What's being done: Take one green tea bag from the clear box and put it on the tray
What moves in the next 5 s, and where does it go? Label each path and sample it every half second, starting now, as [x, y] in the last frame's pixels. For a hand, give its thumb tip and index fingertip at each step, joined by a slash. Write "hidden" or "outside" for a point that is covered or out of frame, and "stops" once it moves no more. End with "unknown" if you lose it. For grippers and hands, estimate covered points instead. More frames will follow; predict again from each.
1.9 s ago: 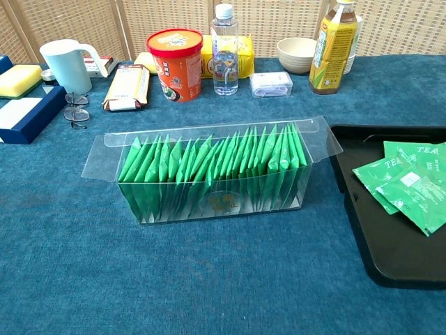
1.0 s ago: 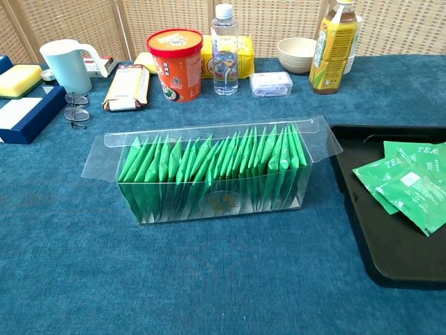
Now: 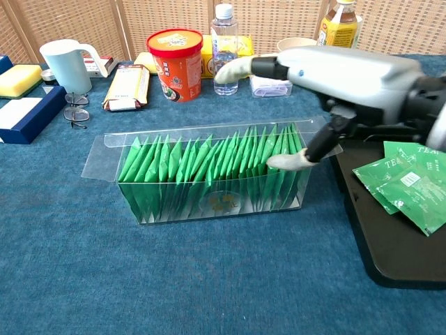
green tea bag: [245, 167] [245, 167] [245, 167] [246, 170] [248, 173] [249, 176] stops
five-fingered robot hand: [268, 162]/[217, 80] [247, 161]/[202, 100] [233, 125]/[206, 109] [220, 98]/[207, 107] [218, 84]/[212, 99] [215, 86]/[200, 87] [215, 94]/[186, 63] [216, 88]/[172, 12] [243, 131]/[185, 68] [252, 167]/[189, 125] [252, 173]/[196, 146]

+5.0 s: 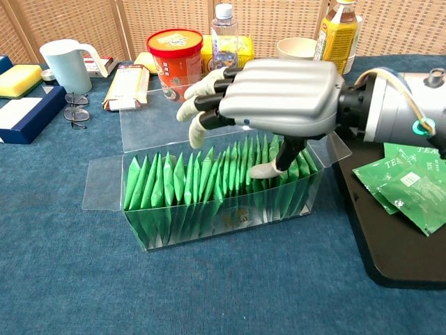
green tea bag: [250, 179] [245, 180] [241, 180] [237, 179] [227, 173] [220, 169] [222, 156] [276, 97] [371, 76] [429, 119] [422, 176]
five-fingered robot hand: [252, 173]/[196, 146] [239, 175]/[178, 146] [232, 177]/[171, 147] [225, 175]/[172, 147] [214, 162]/[176, 144] [207, 153]/[191, 148] [210, 138]/[201, 135] [269, 70]/[260, 63] [371, 46]/[363, 41] [437, 79]/[423, 71] [445, 87]/[420, 55]

